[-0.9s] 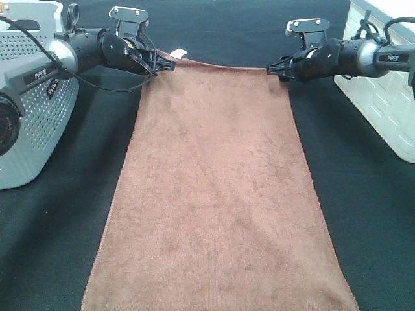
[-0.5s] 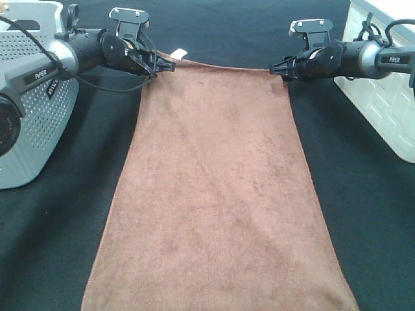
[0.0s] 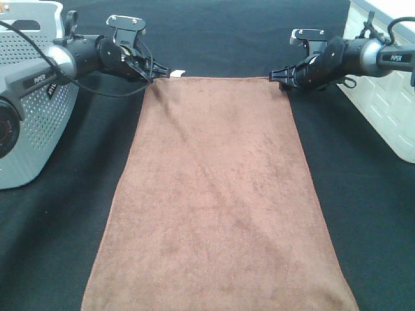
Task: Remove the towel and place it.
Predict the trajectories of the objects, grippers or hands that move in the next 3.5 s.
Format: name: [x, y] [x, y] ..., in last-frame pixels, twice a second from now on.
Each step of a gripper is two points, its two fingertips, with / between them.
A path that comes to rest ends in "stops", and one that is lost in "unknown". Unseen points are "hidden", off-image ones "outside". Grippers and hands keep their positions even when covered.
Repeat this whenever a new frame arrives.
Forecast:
left gripper: [156, 82]/[156, 82] [151, 79]/[159, 73] outside outside outside outside outside outside
right gripper: [279, 84]/[279, 84] [286, 57]/[281, 49] outside outside outside outside outside outside

